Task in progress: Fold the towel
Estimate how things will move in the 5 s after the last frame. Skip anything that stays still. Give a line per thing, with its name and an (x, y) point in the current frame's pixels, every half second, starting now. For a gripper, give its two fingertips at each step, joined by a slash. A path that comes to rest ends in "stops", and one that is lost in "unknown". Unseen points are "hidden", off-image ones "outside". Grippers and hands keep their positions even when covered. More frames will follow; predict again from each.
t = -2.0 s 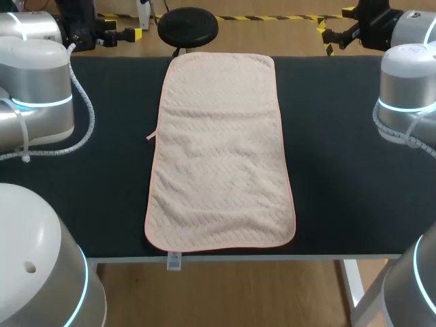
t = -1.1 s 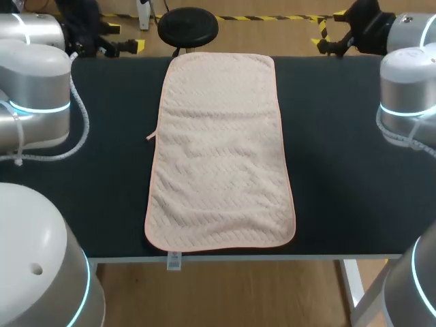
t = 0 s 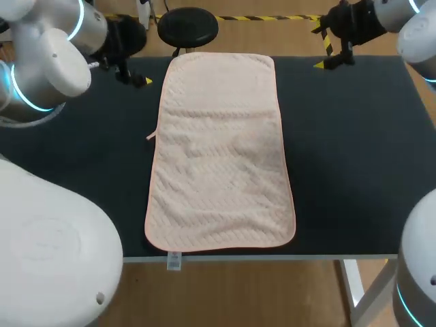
robot's left gripper: (142, 50)/(150, 79) (161, 71)/(161, 97) (167, 84)/(166, 108) (171, 94)/(170, 119) (171, 102)/(170, 126) (172, 104)/(170, 128) (173, 106)/(170, 129) (172, 107)/(170, 129) (172, 117)/(172, 123) (171, 118)/(171, 118) (172, 118)/(172, 119)
robot's right gripper: (314, 67)/(311, 36) (287, 81)/(284, 53) (279, 103)/(275, 79) (272, 116)/(268, 94) (275, 126)/(271, 105) (272, 128)/(270, 107) (275, 131)/(272, 109) (274, 132)/(272, 111) (274, 127)/(273, 118) (275, 120)/(275, 120) (276, 121)/(275, 114)

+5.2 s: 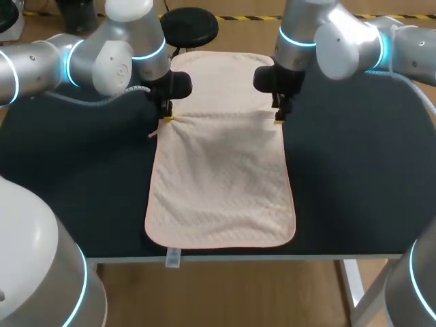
pink towel: (220, 153) (220, 153) (219, 151) (222, 142) (227, 111) (231, 63) (234, 48) (237, 49) (238, 84) (238, 106) (238, 116)
robot's left gripper: (172, 118)/(172, 119) (171, 118)/(171, 118) (171, 117)/(171, 118) (172, 99)/(172, 99) (172, 40)/(172, 40) outside outside (172, 2)/(172, 3) (173, 50)/(174, 50) (175, 84)/(175, 84) (178, 94)/(178, 94)
robot's right gripper: (276, 125)/(274, 112) (274, 131)/(272, 114) (274, 124)/(274, 122) (279, 104)/(278, 103) (283, 52)/(283, 51) outside outside (303, 8)/(303, 7) (305, 52)/(304, 51) (305, 87)/(305, 86) (303, 102)/(302, 101)

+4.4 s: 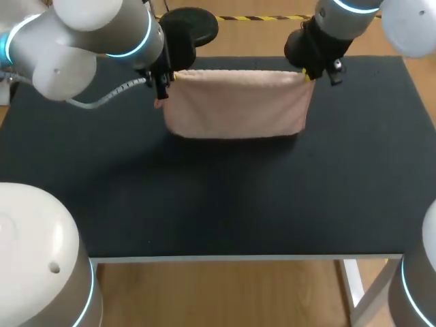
pink towel: (238, 104) (238, 114) (238, 123) stops
robot's left gripper: (174, 77)/(174, 77) (177, 95)/(177, 95) (182, 95)/(182, 95) (184, 94)/(184, 94) (184, 88)/(184, 91) (186, 69)/(187, 91) (184, 56)/(185, 83) (171, 64)/(170, 91) (163, 67)/(161, 93) stops
robot's right gripper: (306, 82)/(305, 81) (303, 101)/(303, 101) (298, 104)/(298, 103) (295, 99)/(295, 98) (293, 93)/(293, 91) (295, 94)/(290, 75) (303, 86)/(293, 62) (312, 88)/(299, 63) (313, 90)/(292, 67) (313, 88)/(291, 66) (295, 86)/(286, 55)

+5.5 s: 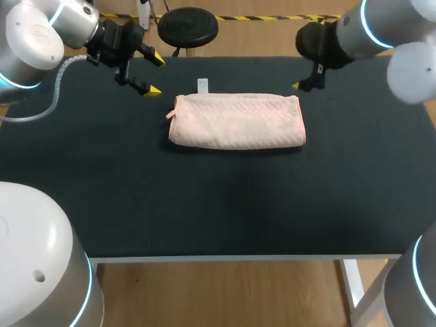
robot's right gripper: (294, 87)/(300, 57) (290, 86)/(307, 65) (287, 80)/(310, 74) (287, 87)/(310, 84) (288, 100)/(311, 102) (287, 114)/(309, 118) (286, 117)/(307, 122) (283, 117)/(303, 125) (282, 117)/(300, 126) stops

